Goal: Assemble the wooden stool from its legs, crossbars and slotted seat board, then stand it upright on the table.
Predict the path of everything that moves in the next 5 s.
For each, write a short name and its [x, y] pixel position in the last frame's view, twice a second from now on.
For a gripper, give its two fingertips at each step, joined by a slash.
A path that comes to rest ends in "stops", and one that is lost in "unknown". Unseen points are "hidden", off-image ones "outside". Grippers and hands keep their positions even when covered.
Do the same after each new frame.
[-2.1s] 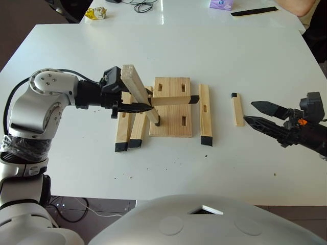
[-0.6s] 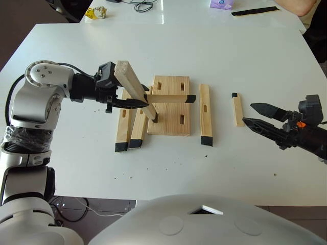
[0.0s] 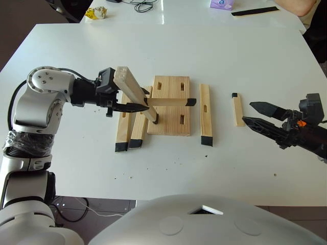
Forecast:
wooden leg with whitish end: [136, 94] [136, 93] [135, 99] [136, 104] [136, 107] stops
wooden crossbar with two black ends: [171, 102] [170, 101] [169, 106] [169, 111] stops
slotted wooden leg with black tip: [124, 119] [124, 119] [124, 119] [124, 119] [124, 119] [124, 119] [124, 119] [124, 119] [123, 115] [122, 112] [122, 112]
left gripper: [150, 108]/[150, 93] [150, 107]/[150, 92] [149, 112]/[149, 98] [150, 118]/[149, 103] [147, 120]/[145, 103] [140, 121]/[136, 101] [136, 127]/[128, 114] [132, 133]/[120, 131] [121, 126]/[112, 125] [118, 121]/[111, 122] [126, 127]/[117, 128]
right gripper: [242, 118]/[249, 104] [241, 118]/[248, 104] [240, 119]/[247, 105] [239, 119]/[246, 105] [239, 119]/[247, 105] [239, 120]/[248, 106] [242, 123]/[252, 109] [246, 125]/[257, 112] [245, 126]/[256, 114] [244, 127]/[255, 115] [241, 126]/[253, 114]

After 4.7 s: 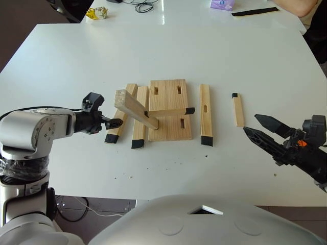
slotted wooden leg with black tip: [122, 112] [122, 112] [122, 112] [123, 112] [117, 52] [168, 4] [227, 29] [242, 39] [245, 46] [247, 52] [245, 58]
left gripper: [123, 121]/[115, 122] [128, 131]/[119, 132] [126, 125]/[118, 136] [126, 124]/[118, 134] [123, 71]/[117, 83] [178, 0]/[169, 0] [199, 59]/[193, 42] [202, 78]/[198, 58] [202, 88]/[199, 67] [202, 94]/[199, 74] [197, 93]/[195, 72]
right gripper: [243, 128]/[254, 115] [241, 125]/[252, 113] [241, 124]/[251, 111] [241, 120]/[252, 108] [246, 113]/[256, 101] [264, 67]/[269, 52] [241, 54]/[249, 44] [234, 54]/[239, 41] [231, 57]/[231, 40] [228, 61]/[227, 45] [226, 68]/[226, 54]

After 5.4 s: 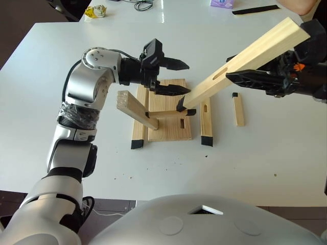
slotted wooden leg with black tip: [242, 64] [255, 47] [240, 88] [224, 106] [215, 110] [213, 114] [215, 116] [215, 113] [216, 111] stops
left gripper: [191, 91]/[190, 67] [168, 76]/[160, 47] [128, 108]/[124, 79] [128, 130]/[127, 98] [136, 132]/[140, 103] [141, 134]/[146, 104] [147, 136]/[151, 105] [149, 136]/[152, 105] [151, 136]/[154, 106] stops
right gripper: [225, 75]/[226, 60] [236, 57]/[241, 41] [224, 97]/[230, 81] [209, 114]/[215, 98] [201, 118]/[206, 103] [199, 123]/[205, 106] [202, 125]/[205, 108] [203, 123]/[206, 107] [204, 121]/[206, 105] stops

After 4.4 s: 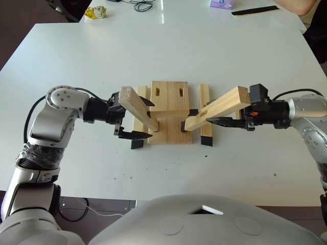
slotted wooden seat board: [170, 112] [171, 112] [171, 112] [172, 112] [171, 111] [169, 110] [166, 106] [173, 113] [176, 116] stops
wooden leg with whitish end: [137, 108] [137, 109] [136, 110] [135, 110] [136, 110] [134, 107] [133, 101] [138, 110] [141, 113] [142, 110] [140, 109]
wooden crossbar with two black ends: [173, 113] [172, 114] [171, 115] [171, 116] [171, 115] [169, 112] [167, 108] [173, 115] stops
slotted wooden leg with black tip: [216, 109] [216, 110] [216, 111] [216, 111] [214, 108] [210, 106] [207, 103] [212, 109] [216, 109] stops
left gripper: [153, 136]/[155, 106] [152, 137]/[154, 107] [151, 139]/[152, 109] [151, 141]/[152, 110] [152, 141]/[152, 111] [152, 138]/[151, 109] [152, 133]/[151, 104] [156, 141]/[155, 112] [160, 143]/[157, 114] [159, 140]/[158, 111] [155, 138]/[156, 108]
right gripper: [205, 119]/[206, 104] [205, 120]/[206, 104] [205, 121]/[206, 105] [205, 121]/[205, 105] [203, 119]/[204, 102] [199, 116]/[200, 100] [196, 113]/[196, 97] [201, 120]/[201, 104] [204, 121]/[204, 105] stops

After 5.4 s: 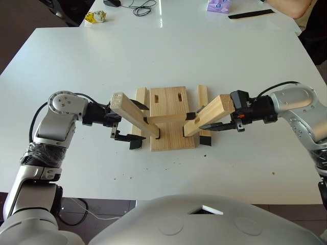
slotted wooden seat board: [170, 118] [168, 118] [166, 118] [164, 119] [162, 119] [151, 120] [150, 118] [152, 118] [161, 117] [169, 117] [176, 116]
wooden leg with whitish end: [134, 115] [132, 115] [129, 116] [127, 119] [127, 126] [110, 129] [109, 127] [111, 126] [121, 123] [131, 119] [139, 116]
wooden crossbar with two black ends: [170, 118] [167, 118] [165, 118] [163, 119] [163, 123] [149, 125] [148, 123] [151, 124] [160, 123] [169, 122] [176, 120]
slotted wooden leg with black tip: [209, 115] [206, 114] [204, 113] [201, 112] [199, 111] [184, 111] [183, 111] [186, 113] [195, 114] [205, 115] [212, 114]
slotted wooden leg with black tip: [139, 117] [138, 117] [137, 117] [137, 118] [136, 118] [124, 120] stops
left gripper: [146, 138]/[149, 109] [156, 129]/[160, 100] [165, 119]/[171, 92] [169, 115]/[177, 88] [166, 120]/[176, 94] [166, 112]/[173, 85] [164, 86]/[160, 54] [137, 87]/[126, 56] [137, 101]/[131, 70] [137, 114]/[136, 85] [137, 124]/[140, 97]
right gripper: [199, 128]/[196, 112] [197, 127]/[194, 111] [194, 126]/[191, 110] [192, 124]/[189, 109] [190, 123]/[187, 108] [176, 124]/[173, 109] [174, 124]/[171, 109] [176, 126]/[175, 111] [185, 126]/[184, 111] [194, 127]/[193, 112] [201, 126]/[200, 111]

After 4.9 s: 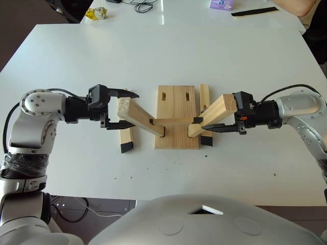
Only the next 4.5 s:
slotted wooden seat board: [176, 116] [175, 114] [174, 112] [175, 105] [183, 107] [186, 109] [180, 104] stops
wooden leg with whitish end: [139, 117] [139, 115] [138, 112] [139, 101] [145, 93] [152, 91] [156, 96] [158, 102] stops
wooden crossbar with two black ends: [176, 121] [175, 118] [174, 114] [173, 105] [177, 106] [184, 105] [188, 98] [188, 101] stops
slotted wooden leg with black tip: [213, 115] [210, 110] [208, 106] [207, 98] [209, 109] [217, 109] [222, 88] stops
slotted wooden leg with black tip: [206, 114] [206, 114] [206, 114] [206, 114] [211, 117] [219, 122] [224, 126] stops
wooden crossbar with one black end: [238, 109] [238, 109] [238, 109] [238, 109] [239, 109] [244, 110] [248, 112] stops
left gripper: [136, 125]/[139, 96] [139, 124]/[142, 98] [142, 124]/[144, 100] [144, 114]/[143, 95] [149, 106]/[144, 88] [156, 106]/[148, 85] [157, 109]/[149, 88] [143, 103]/[131, 86] [130, 95]/[114, 83] [143, 96]/[130, 82]
right gripper: [201, 127]/[201, 112] [199, 123]/[199, 108] [198, 118]/[197, 104] [197, 110]/[196, 97] [194, 122]/[198, 106] [197, 128]/[206, 109] [206, 115]/[216, 98] [226, 108]/[239, 95] [246, 95]/[264, 85] [233, 88]/[251, 76]

